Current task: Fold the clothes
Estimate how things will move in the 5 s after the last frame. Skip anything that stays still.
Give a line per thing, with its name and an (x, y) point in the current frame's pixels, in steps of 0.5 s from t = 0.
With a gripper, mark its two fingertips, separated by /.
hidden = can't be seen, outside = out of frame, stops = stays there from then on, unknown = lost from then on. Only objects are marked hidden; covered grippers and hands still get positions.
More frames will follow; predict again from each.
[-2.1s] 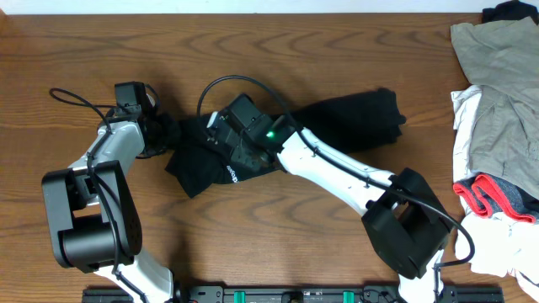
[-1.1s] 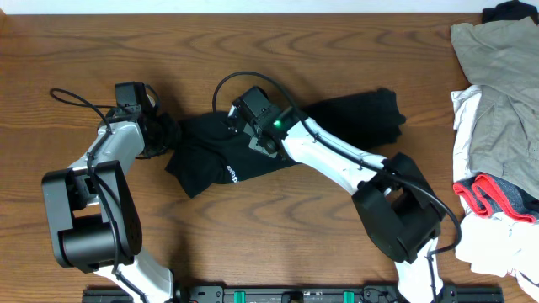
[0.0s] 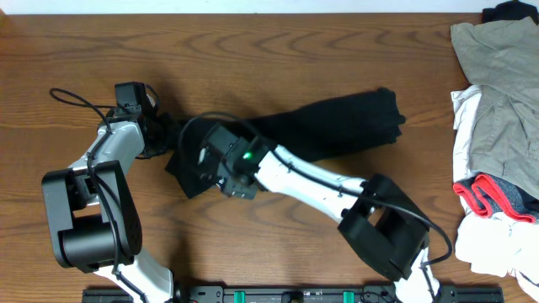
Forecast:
black garment with white logos: (282, 140) (282, 141) (282, 141) (282, 141) (282, 141) (282, 141) (282, 141) (282, 140) (280, 140) (272, 141) (264, 141)
robot's left gripper: (170, 139)/(179, 134) (144, 122)/(155, 114) (194, 131)/(206, 126) (206, 145)/(217, 140) (206, 145)/(217, 140) (206, 145)/(217, 140) (206, 145)/(217, 140) (206, 145)/(218, 140) (206, 145)/(218, 140) (189, 145)/(199, 139) (185, 145)/(196, 138)
robot's right gripper: (238, 186)/(245, 158) (275, 154)/(290, 132) (260, 163)/(276, 143) (253, 160)/(262, 147) (251, 157)/(260, 143) (252, 157)/(261, 145) (262, 147)/(262, 147) (298, 113)/(307, 107) (286, 124)/(294, 118) (363, 108)/(393, 105) (362, 118)/(389, 116)

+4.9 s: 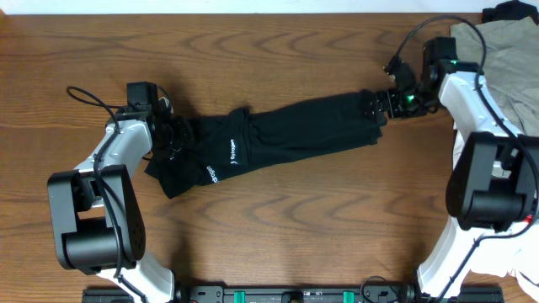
black garment with white logos: (264, 141) (264, 141) (264, 141) (262, 141) (251, 144) (240, 147) stops
robot's right gripper: (364, 114)/(392, 111) (360, 120)/(385, 118) (357, 125)/(358, 125) (378, 119)/(378, 119) (338, 123)/(339, 122) (275, 145)/(292, 128) (282, 148)/(310, 124) (287, 145)/(304, 132) (261, 157)/(278, 145) (250, 152)/(273, 133) (279, 144)/(309, 130)

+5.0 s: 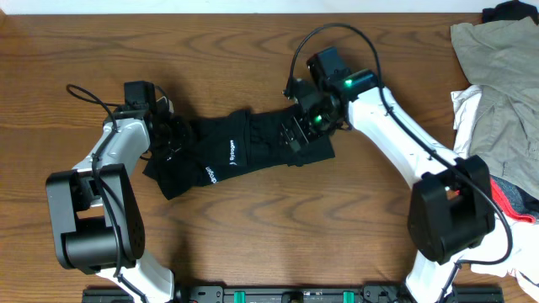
robot's left gripper: (184, 146)/(198, 138) (184, 146)/(198, 138) (184, 146)/(198, 138) (184, 146)/(198, 138) (184, 146)/(198, 138) (184, 146)/(198, 138) (184, 146)/(198, 138) (184, 146)/(198, 138) (157, 134)/(190, 119) (136, 156)/(165, 134) (167, 152)/(175, 144)
robot's right gripper: (279, 144)/(309, 130) (282, 170)/(308, 158) (288, 165)/(295, 162) (290, 165)/(296, 163) (294, 164)/(300, 161) (279, 142)/(279, 142) (272, 165)/(279, 161) (263, 169)/(281, 159) (275, 127)/(305, 106) (297, 124)/(329, 107) (297, 125)/(329, 108)

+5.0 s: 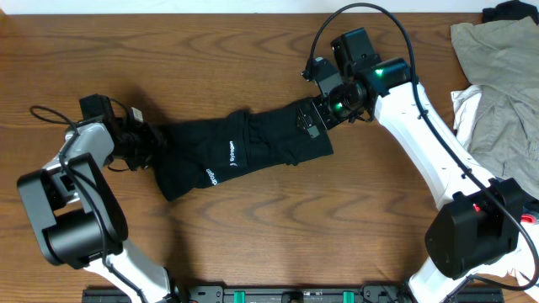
black garment with white logos: (238, 148) (238, 149) (208, 150) (219, 146) (240, 144) (259, 143) (274, 145) stops
robot's left gripper: (167, 152)/(175, 144) (166, 155)/(167, 155) (129, 140)/(130, 139) (186, 113)/(187, 113) (230, 107)/(231, 107) (260, 106)/(265, 106) (296, 128)/(305, 128) (227, 92)/(238, 90) (232, 127)/(242, 124) (239, 131)/(249, 129) (237, 130)/(252, 126)
robot's right gripper: (297, 125)/(329, 108) (306, 118)/(341, 104) (335, 112)/(372, 105) (347, 107)/(386, 103) (356, 107)/(396, 104) (356, 108)/(396, 105) (356, 107)/(395, 104) (343, 109)/(380, 104) (299, 137)/(306, 131) (282, 110)/(290, 103) (279, 129)/(292, 120)

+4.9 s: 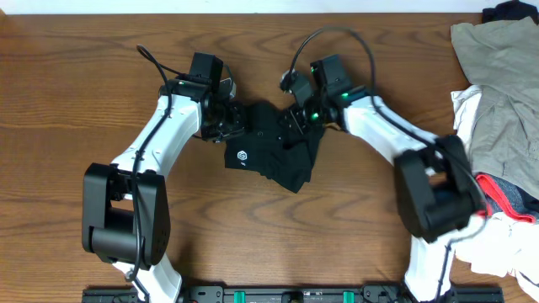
robot's left gripper: (237, 132)/(251, 128) (248, 121)/(263, 118) (242, 120)/(258, 117) (242, 132)/(258, 130) (242, 134)/(257, 131) (241, 137)/(257, 134) (238, 140)/(254, 137) (237, 139)/(253, 136) (237, 140)/(253, 138) (228, 68)/(246, 71) (237, 112)/(255, 116)
robot's right gripper: (279, 123)/(288, 116) (279, 127)/(301, 116) (300, 133)/(327, 118) (294, 159)/(311, 147) (307, 156)/(307, 156) (331, 149)/(350, 146) (321, 148)/(337, 143) (291, 152)/(299, 146) (290, 159)/(303, 152) (291, 148)/(308, 137) (281, 169)/(298, 156)

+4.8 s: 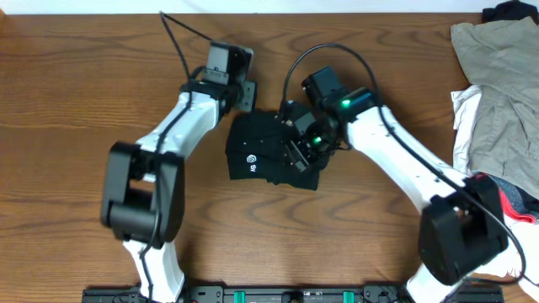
black garment with white logos: (275, 148) (280, 146) (284, 144) (288, 141) (288, 141) (295, 143) (220, 122) (136, 124) (118, 127) (115, 128) (113, 129)
robot's left gripper: (236, 89)/(255, 94) (233, 135)/(247, 138) (232, 165)/(239, 165) (224, 107)/(254, 109) (244, 132)/(271, 133) (277, 145)/(280, 145) (203, 127)/(204, 127) (109, 138)/(110, 137) (81, 153)/(109, 132) (76, 93)/(78, 91) (134, 116)/(135, 115)
robot's right gripper: (281, 165)/(299, 153) (282, 167)/(301, 155) (289, 139)/(314, 125) (293, 128)/(323, 109) (295, 130)/(326, 111) (295, 130)/(326, 111) (296, 132)/(327, 113) (297, 132)/(329, 113) (298, 134)/(329, 114) (303, 132)/(335, 114) (303, 134)/(336, 115)

